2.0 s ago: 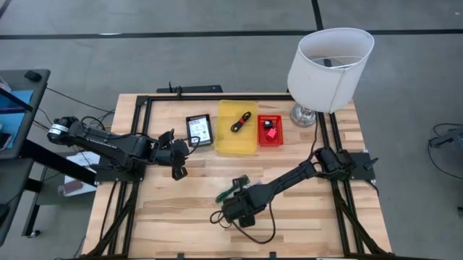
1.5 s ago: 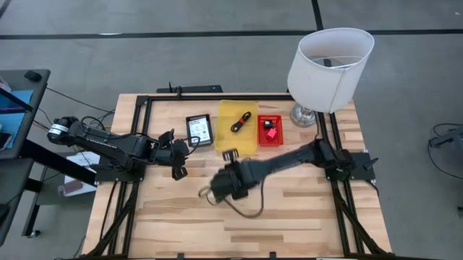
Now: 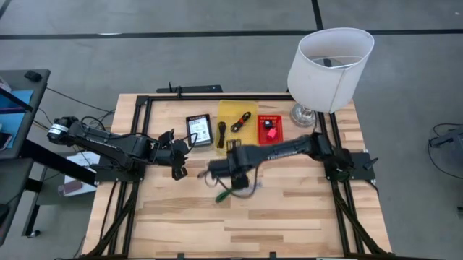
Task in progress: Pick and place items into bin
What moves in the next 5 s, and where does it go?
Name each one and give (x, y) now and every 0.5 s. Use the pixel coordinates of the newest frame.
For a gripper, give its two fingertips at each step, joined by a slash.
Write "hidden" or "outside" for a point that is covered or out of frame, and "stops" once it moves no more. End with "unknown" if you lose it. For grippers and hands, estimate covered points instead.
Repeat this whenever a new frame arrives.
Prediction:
green coiled cable: (232, 188) hidden hidden hidden hidden (234, 150) hidden hidden (237, 131) stops
robot's right gripper: (235, 167)/(233, 158) (228, 194)/(225, 185) (231, 196)/(228, 187) (230, 193)/(229, 188) (233, 174)/(233, 173) (230, 149)/(230, 149) (235, 129)/(235, 127) (237, 137)/(236, 130) (254, 172)/(251, 165) (248, 205)/(245, 198) (252, 199)/(248, 193)

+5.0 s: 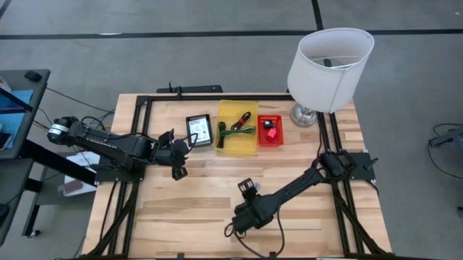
light grey coiled cable: (252, 194) hidden hidden hidden hidden hidden hidden hidden (231, 136) stops
robot's left gripper: (186, 153)/(188, 157) (186, 153)/(188, 157) (186, 153)/(188, 157) (186, 153)/(188, 157) (186, 153)/(188, 157) (186, 153)/(188, 157) (186, 153)/(188, 157) (186, 153)/(188, 157) (186, 153)/(188, 157) (184, 150)/(185, 155) (175, 157)/(177, 161)
robot's right gripper: (252, 199)/(248, 193) (253, 200)/(250, 194) (252, 195)/(251, 193) (241, 166)/(240, 165) (239, 128)/(239, 126) (241, 124)/(241, 120) (240, 128)/(240, 124) (245, 153)/(245, 150) (224, 190)/(224, 186) (232, 193)/(231, 188) (256, 196)/(254, 190)

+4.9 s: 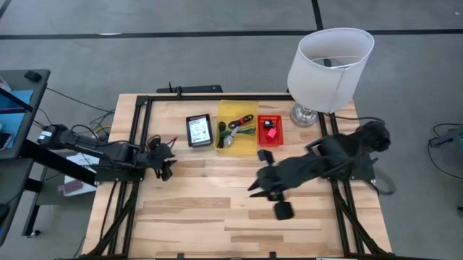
robot's left gripper: (177, 156)/(178, 160) (178, 152)/(179, 156) (176, 146)/(177, 149) (176, 146)/(177, 150) (176, 146)/(177, 150) (176, 146)/(177, 150) (175, 142)/(176, 145) (175, 141)/(176, 144) (173, 137)/(175, 140) stops
robot's right gripper: (249, 196)/(247, 191) (288, 198)/(285, 192) (311, 179)/(308, 173) (312, 172)/(310, 167) (304, 179)/(301, 176) (289, 168)/(288, 164) (284, 156)/(284, 153) stops

